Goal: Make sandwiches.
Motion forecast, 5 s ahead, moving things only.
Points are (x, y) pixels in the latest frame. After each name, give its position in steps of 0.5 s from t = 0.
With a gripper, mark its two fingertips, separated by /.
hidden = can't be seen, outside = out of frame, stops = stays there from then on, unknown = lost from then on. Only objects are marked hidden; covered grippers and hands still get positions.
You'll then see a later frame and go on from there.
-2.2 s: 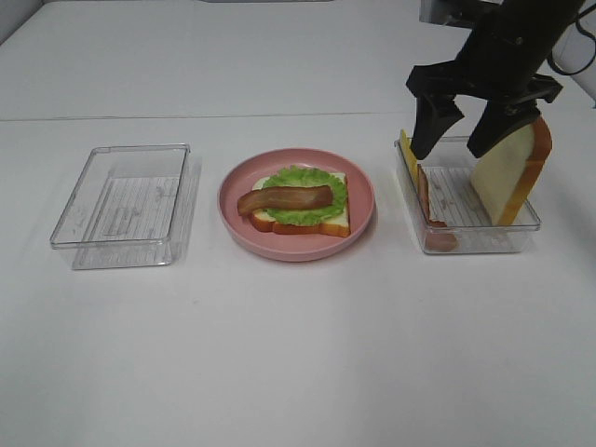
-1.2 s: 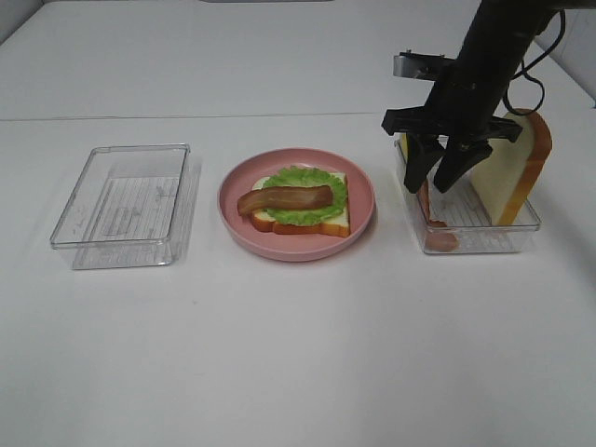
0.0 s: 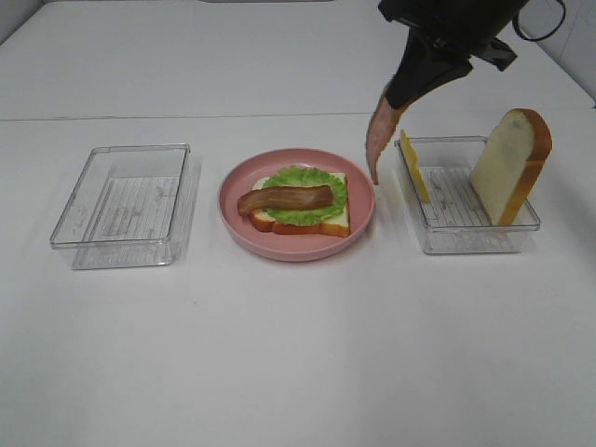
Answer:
bacon strip: (381, 130) (291, 111) (237, 141) (261, 170) (290, 180) (300, 183) stops
black robot gripper: (389, 102)/(396, 107) (300, 81)/(305, 87) (245, 108)/(249, 114) (282, 150)/(287, 155) (316, 166)/(333, 168) (322, 147)/(365, 146) (348, 127)/(403, 123) (395, 121)/(450, 114) (388, 135)/(437, 128) (388, 152)/(430, 146) (392, 156)/(423, 151)

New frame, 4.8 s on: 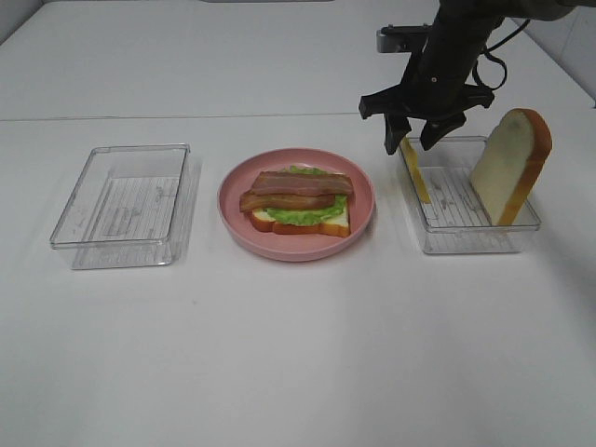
yellow cheese slice: (414, 167) (414, 167) (416, 168) (412, 131) (363, 120) (288, 143) (282, 182) (293, 191) (297, 194) stops
black robot gripper: (390, 154)/(426, 149) (395, 159)/(420, 155) (407, 160)/(413, 157) (407, 120)/(413, 117) (362, 108)/(368, 107) (285, 126)/(291, 129) (294, 165)/(299, 168) (313, 165)/(328, 167) (327, 144)/(365, 143) (370, 93)/(422, 84) (444, 59)/(499, 56)

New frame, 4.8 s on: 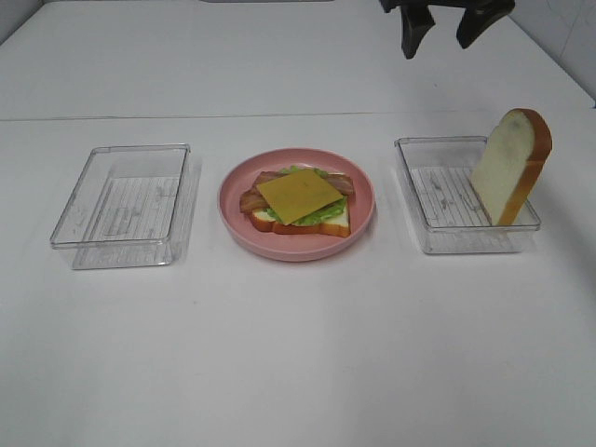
white bread slice: (511, 167) (511, 167) (511, 167) (511, 167) (512, 162) (485, 133) (418, 110) (338, 137) (291, 157) (295, 166) (299, 176)
black robot gripper: (409, 58)/(464, 47) (491, 65)/(548, 71) (507, 121)/(564, 127) (500, 148)/(553, 151) (508, 147)/(546, 142) (489, 116)/(522, 110) (426, 92)/(462, 93) (349, 119)/(380, 128) (307, 138)/(339, 152) (316, 143)/(357, 161) (326, 148)/(376, 170)

